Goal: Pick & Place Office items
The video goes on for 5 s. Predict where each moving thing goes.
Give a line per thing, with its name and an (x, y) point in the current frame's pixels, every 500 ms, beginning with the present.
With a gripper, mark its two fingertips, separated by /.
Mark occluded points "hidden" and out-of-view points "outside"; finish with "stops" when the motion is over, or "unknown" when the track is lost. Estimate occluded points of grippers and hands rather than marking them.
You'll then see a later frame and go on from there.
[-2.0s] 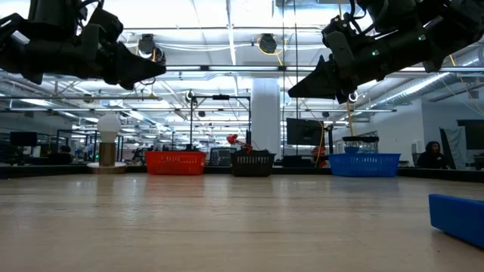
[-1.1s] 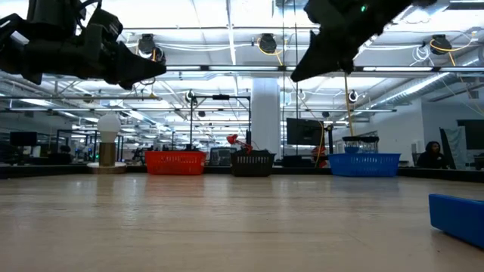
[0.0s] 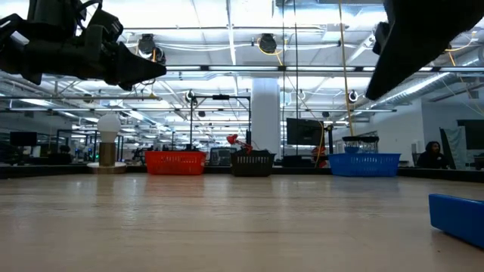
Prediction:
blue rectangular eraser: (464, 221) (464, 221) (464, 221) (461, 220) (414, 205) (310, 167) (287, 173) (286, 176) (276, 155) (264, 136) (257, 143)
robot's right gripper: (376, 96)/(375, 99) outside/(357, 50) outside/(429, 126) outside outside (317, 151)/(322, 149) (287, 175)/(292, 173) (290, 181)/(297, 177) (289, 180)/(293, 178) (263, 129)/(268, 130) (256, 145)/(262, 145)

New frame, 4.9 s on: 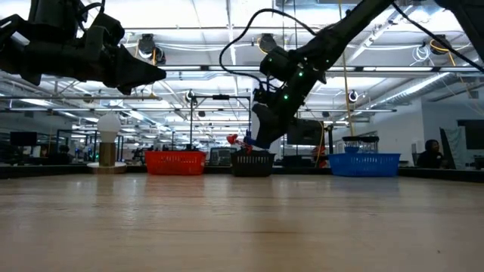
robot's left gripper: (167, 74)/(166, 72) (167, 74)/(166, 73) (167, 74)/(166, 73) (165, 83)/(164, 81) (152, 74)/(152, 74) (98, 56)/(95, 54) (72, 35)/(71, 34) (8, 39)/outside outside outside outside
robot's right gripper: (256, 143)/(262, 143) (254, 149)/(263, 149) (250, 115)/(253, 116) (267, 101)/(267, 101) (265, 78)/(265, 78) stops

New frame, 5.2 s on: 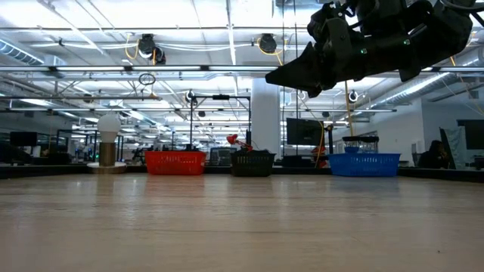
hourglass with red sand: hidden hidden hidden (236, 122) (247, 139) (241, 150) (230, 160) (211, 169) stops
robot's left gripper: outside outside (129, 72)/(107, 62) (242, 116)/(236, 112) (251, 131)/(249, 129) (240, 137)/(237, 133) (230, 142)/(227, 138) (224, 144)/(219, 138) (187, 96)/(181, 93) (152, 82)/(151, 82) (152, 88)/(150, 87)
robot's right gripper: (266, 77)/(266, 78) (266, 77)/(266, 77) (266, 77)/(265, 77) (265, 77)/(265, 77) (265, 77)/(265, 77) (266, 77)/(265, 77) (266, 77)/(265, 77) (266, 77)/(266, 77) (266, 77)/(265, 77) (254, 76)/(254, 76) (230, 148)/(235, 149)

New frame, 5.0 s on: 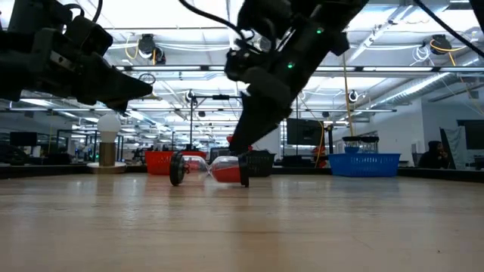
hourglass with red sand: (209, 169) (209, 169) (222, 168) (249, 169) (276, 170) (283, 169) (310, 158) (387, 139) (392, 140) (380, 142) (345, 145)
robot's left gripper: (152, 88)/(150, 87) (152, 89)/(150, 88) (151, 92)/(149, 90) (151, 92)/(149, 91) (151, 93)/(149, 91) (151, 93)/(149, 91) (151, 93)/(149, 91) (151, 93)/(149, 91) (151, 92)/(149, 91) (181, 113)/(180, 112) (265, 128)/(265, 128)
robot's right gripper: (230, 148)/(235, 149) (231, 178)/(236, 175) (239, 168)/(241, 169) (292, 134)/(292, 135) (296, 162)/(297, 161) (305, 182)/(306, 179) (331, 155)/(328, 153) (438, 125)/(425, 126) (464, 129)/(449, 131) (435, 118)/(424, 122) (401, 136)/(388, 141)

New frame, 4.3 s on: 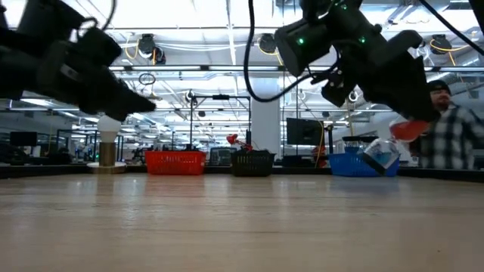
hourglass with red sand: (395, 141) (359, 144) (323, 147) (295, 152) (295, 163) (294, 172) (295, 172) (292, 171) (285, 139) (279, 109) (276, 95)
robot's left gripper: (154, 103)/(153, 102) (233, 129)/(232, 128) (281, 138)/(282, 138) (276, 152)/(276, 152) (273, 156)/(273, 154) (243, 145)/(233, 121) (258, 123)/(259, 100) (277, 174)/(283, 178) (271, 170)/(273, 174) (261, 100)/(257, 89) (267, 88)/(265, 77)
robot's right gripper: (440, 120)/(430, 123) (420, 130)/(407, 133) (359, 140)/(348, 146) (331, 137)/(323, 145) (319, 138)/(313, 144) (330, 127)/(324, 128) (353, 110)/(347, 115) (364, 105)/(358, 110) (363, 99)/(357, 104) (318, 53)/(315, 67) (297, 12)/(296, 62)

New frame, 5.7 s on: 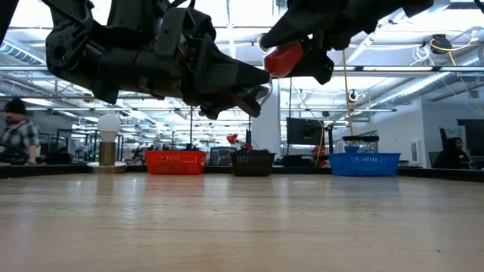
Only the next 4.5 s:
hourglass with red sand: (271, 76) (271, 76) (277, 76) (311, 108) (332, 141) (338, 154) (339, 155) (335, 147) (327, 128) (335, 124)
robot's left gripper: (267, 89)/(265, 78) (267, 90)/(265, 78) (263, 98)/(259, 73) (213, 80)/(206, 66) (195, 87)/(189, 77) stops
robot's right gripper: (263, 43)/(267, 73) (263, 46)/(265, 68) (268, 48)/(269, 70) (302, 86)/(308, 96) (319, 127)/(327, 129) (324, 148)/(333, 148) (324, 149)/(334, 149) (326, 149)/(334, 149) (319, 131)/(327, 132) (323, 109)/(332, 110)

